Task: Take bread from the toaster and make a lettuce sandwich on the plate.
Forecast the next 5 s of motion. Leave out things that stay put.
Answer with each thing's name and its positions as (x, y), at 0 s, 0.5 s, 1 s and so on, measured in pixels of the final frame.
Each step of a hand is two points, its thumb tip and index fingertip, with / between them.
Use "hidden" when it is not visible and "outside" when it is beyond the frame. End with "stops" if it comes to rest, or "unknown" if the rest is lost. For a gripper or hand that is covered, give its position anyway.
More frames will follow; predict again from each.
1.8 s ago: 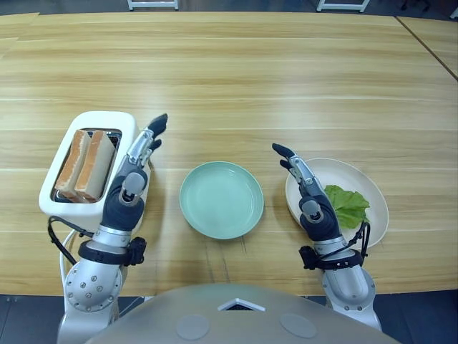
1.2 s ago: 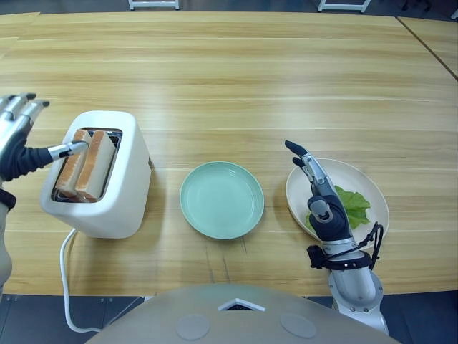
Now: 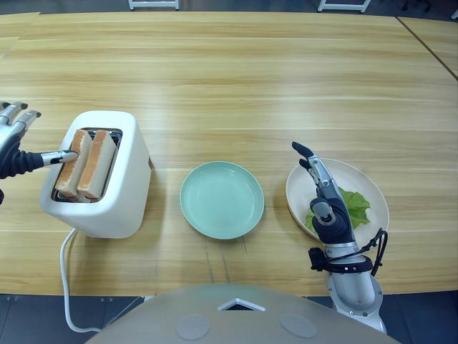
slice of bread: (78, 167) (77, 169) (69, 166) (55, 135) (63, 90) (134, 87) (206, 149) (211, 175) (218, 189) (225, 200) (223, 200)
slice of bread: (99, 168) (100, 169) (93, 173) (93, 171) (92, 171) (92, 171) (96, 167) (104, 157) (104, 154) (102, 154) (96, 159)
white toaster: (97, 174) (97, 174) (94, 176) (94, 176) (94, 176) (94, 176) (96, 174) (102, 167) (102, 166) (101, 166) (97, 168)
left robot hand: (77, 155)/(40, 114) (87, 165)/(54, 127) (77, 160)/(62, 136) (61, 120)/(46, 102) (65, 59)/(45, 49) (136, 49)/(120, 41) (216, 124)/(211, 112) (221, 155)/(219, 145) (236, 163)/(231, 151) (253, 166)/(245, 150) (203, 123)/(184, 85)
right robot hand: (318, 206)/(293, 143) (314, 206)/(291, 143) (313, 206)/(292, 144) (307, 198)/(311, 141) (310, 200)/(324, 153) (323, 213)/(325, 180) (335, 217)/(329, 190) (350, 220)/(340, 196) (360, 220)/(350, 201) (367, 220)/(359, 206) (361, 197)/(352, 185)

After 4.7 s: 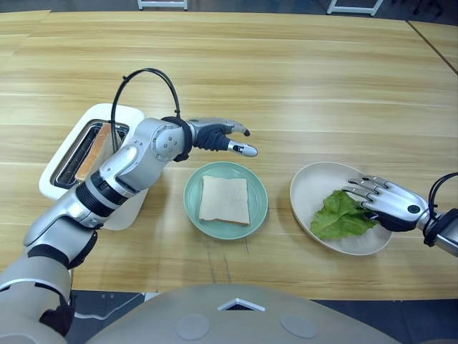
slice of bread: (100, 156) (94, 162) (94, 162) (95, 160) (95, 155) (100, 132) (145, 103) (208, 183) (214, 189) (218, 189) (222, 189)
green lettuce leaf: (342, 216) (329, 192) (274, 176) (248, 187) (226, 196) (223, 198) stops
left robot hand: (257, 152)/(249, 134) (167, 103)/(140, 53) (97, 150)/(59, 113) (102, 150)/(78, 123) (105, 147)/(92, 128) (106, 117)/(89, 99) (146, 81)/(135, 65) (217, 160)/(218, 149) (226, 167)/(227, 157) (230, 165)/(231, 155) (234, 163)/(234, 153)
right robot hand: (366, 216)/(357, 204) (358, 185)/(349, 173) (307, 169)/(301, 155) (271, 172)/(265, 159) (240, 177)/(234, 161) (237, 184)/(231, 147) (266, 184)/(263, 116) (257, 270)/(229, 189) (228, 281)/(200, 222) (227, 274)/(202, 217) (225, 267)/(204, 211)

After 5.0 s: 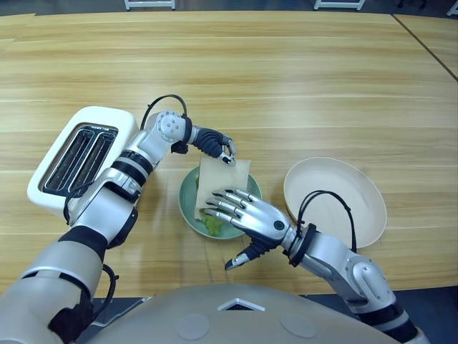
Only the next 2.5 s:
slice of bread: (220, 201) (222, 204) (229, 207) (228, 202) (223, 189) (218, 175)
slice of bread: (222, 189) (224, 191) (233, 196) (232, 189) (228, 175) (224, 161)
green lettuce leaf: (219, 199) (221, 204) (227, 209) (226, 202) (222, 187) (217, 172)
mint green plate: (220, 200) (223, 204) (229, 208) (229, 202) (225, 188) (220, 173)
left robot hand: (234, 163)/(234, 153) (234, 146)/(233, 129) (217, 123)/(215, 103) (188, 151)/(185, 140) (200, 185)/(198, 172) (213, 219)/(211, 204)
right robot hand: (225, 267)/(204, 211) (224, 254)/(204, 206) (247, 229)/(232, 198) (261, 207)/(254, 195) (247, 214)/(242, 202) (234, 221)/(231, 208)

